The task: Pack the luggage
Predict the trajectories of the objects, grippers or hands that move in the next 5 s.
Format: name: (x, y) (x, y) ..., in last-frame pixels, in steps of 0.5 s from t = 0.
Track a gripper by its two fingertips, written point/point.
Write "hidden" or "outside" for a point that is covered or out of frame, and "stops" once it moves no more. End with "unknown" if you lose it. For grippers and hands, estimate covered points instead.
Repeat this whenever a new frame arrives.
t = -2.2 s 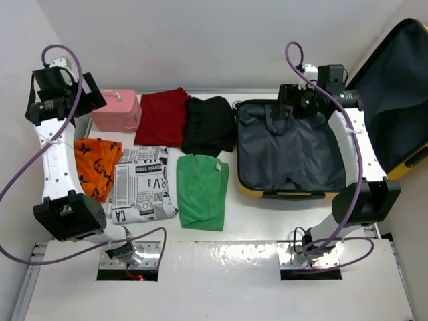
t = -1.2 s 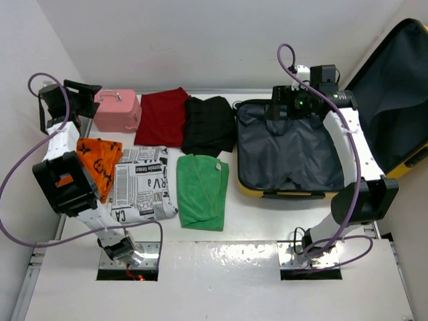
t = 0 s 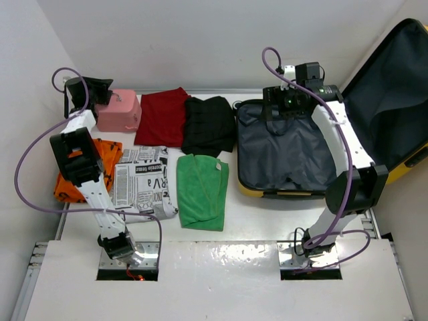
pink vanity case: (116, 110) (117, 110) (118, 107) (121, 96) stops
robot's left gripper: (112, 89)/(112, 79) (112, 95)/(113, 82) (113, 88)/(113, 76) (122, 78)/(122, 74) (128, 81)/(128, 79) (103, 47)/(110, 45) (122, 75)/(132, 76) (119, 80)/(129, 81) (123, 81)/(125, 81) (125, 80)/(125, 80) (127, 74)/(127, 74)
robot's right gripper: (261, 117)/(282, 114) (262, 118)/(283, 114) (263, 119)/(284, 115) (258, 121)/(280, 115) (257, 123)/(278, 116) (256, 126)/(277, 118) (256, 126)/(277, 118) (256, 126)/(277, 118) stops

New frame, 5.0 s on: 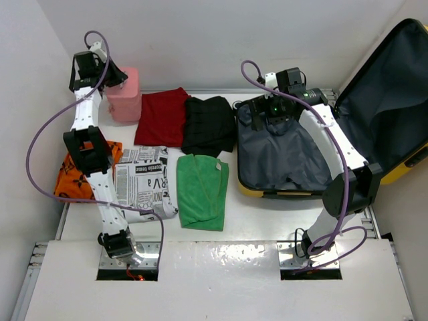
pink vanity case: (123, 94) (142, 72) (197, 87) (251, 115) (266, 136) (271, 147) (274, 151) (279, 154) (290, 152) (309, 150) (326, 156)
robot's left gripper: (127, 74)/(127, 74) (137, 52)/(137, 52) (207, 70)/(207, 70) (255, 100)/(255, 100) (269, 127)/(269, 127) (275, 135)/(275, 135) (276, 137)/(276, 137) (275, 137)/(275, 138) (229, 64)/(238, 73) (200, 71)/(214, 69) (192, 73)/(206, 70)
robot's right gripper: (253, 127)/(274, 119) (250, 113)/(271, 110) (275, 107)/(295, 101) (296, 112)/(310, 96) (287, 126)/(294, 106) (284, 145)/(285, 124) (280, 146)/(279, 130) (274, 138)/(274, 138) (293, 135)/(293, 135) (317, 130)/(318, 130) (335, 135)/(335, 135)

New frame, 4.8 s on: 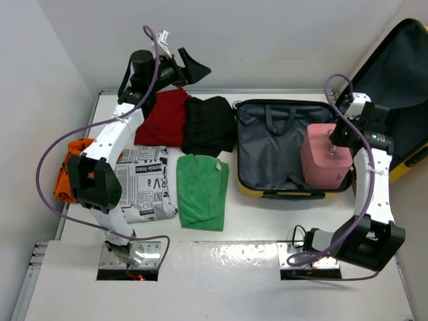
robot's left gripper: (195, 72)/(210, 69) (191, 73)/(205, 70) (191, 75)/(205, 72) (194, 77)/(208, 75) (194, 78)/(209, 77) (196, 80)/(211, 78) (193, 81)/(210, 81) (184, 102)/(202, 100) (132, 118)/(147, 105) (105, 119)/(119, 104) (101, 119)/(115, 104)
robot's right gripper: (331, 136)/(332, 136) (337, 138)/(338, 138) (332, 137)/(333, 137) (328, 137)/(328, 137) (319, 141)/(325, 139) (308, 143)/(320, 141) (312, 146)/(334, 144) (284, 123)/(299, 119) (192, 172)/(203, 156) (197, 198)/(202, 179) (198, 192)/(199, 190)

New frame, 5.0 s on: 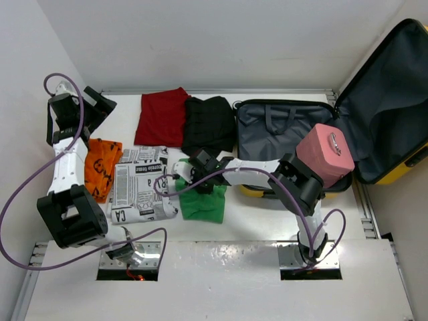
green towel: (201, 191) (259, 126) (301, 117) (313, 118) stops
black garment: (209, 128) (209, 128) (209, 128) (209, 128) (209, 128) (209, 128) (209, 128) (210, 128) (239, 100) (272, 118) (273, 126)
robot's left gripper: (101, 118)/(116, 102) (119, 109)/(134, 96) (126, 108)/(141, 96) (125, 109)/(141, 98) (128, 110)/(144, 99) (120, 115)/(135, 102) (111, 120)/(125, 106) (106, 121)/(120, 105) (109, 119)/(123, 104) (120, 121)/(134, 107) (122, 120)/(137, 106)
robot's right gripper: (200, 190)/(200, 190) (255, 100)/(256, 100) (308, 116)/(309, 116) (321, 108)/(336, 106) (268, 86)/(276, 83) (203, 108)/(220, 102) (188, 131)/(206, 127) (197, 128)/(197, 128) (249, 91)/(249, 91) (292, 139)/(292, 139) (295, 145)/(295, 145)

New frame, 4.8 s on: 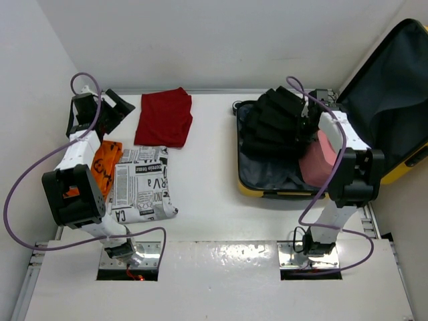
black garment: (274, 125) (272, 128) (271, 130) (274, 131) (272, 137) (270, 144) stops
robot's left gripper: (121, 120)/(134, 106) (124, 118)/(139, 105) (125, 117)/(140, 105) (128, 116)/(143, 104) (128, 116)/(143, 104) (129, 116)/(143, 103) (130, 114)/(145, 103) (131, 114)/(145, 103) (130, 116)/(145, 105) (173, 112)/(193, 113) (177, 126)/(189, 127)
robot's right gripper: (296, 145)/(296, 145) (291, 147)/(291, 147) (283, 140)/(290, 135) (289, 103)/(294, 102) (279, 128)/(281, 128) (271, 139)/(273, 139) (324, 93)/(329, 93) (323, 111)/(326, 112) (309, 129)/(315, 129) (298, 96)/(318, 95) (302, 104)/(321, 104)

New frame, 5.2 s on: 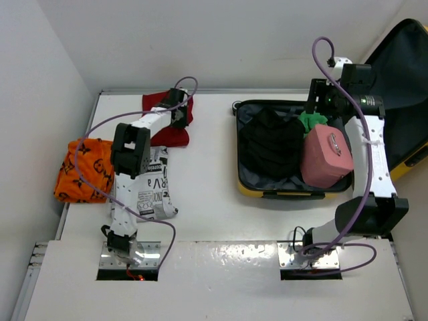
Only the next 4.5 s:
red cloth: (166, 118) (214, 115) (258, 130) (268, 146) stops
robot's left gripper: (185, 126)/(185, 126) (222, 102)/(223, 102) (283, 130)/(283, 130) (295, 162)/(296, 162) (265, 114)/(282, 113) (138, 90)/(161, 83) (90, 158)/(113, 151) (81, 168)/(106, 169) (92, 184)/(115, 188) (95, 188)/(111, 192)
robot's right gripper: (307, 106)/(324, 107) (314, 114)/(332, 116) (318, 116)/(336, 119) (325, 118)/(344, 121) (317, 119)/(328, 120) (251, 161)/(259, 158) (247, 139)/(262, 134) (261, 137)/(278, 132) (266, 131)/(283, 127) (268, 124)/(286, 119)

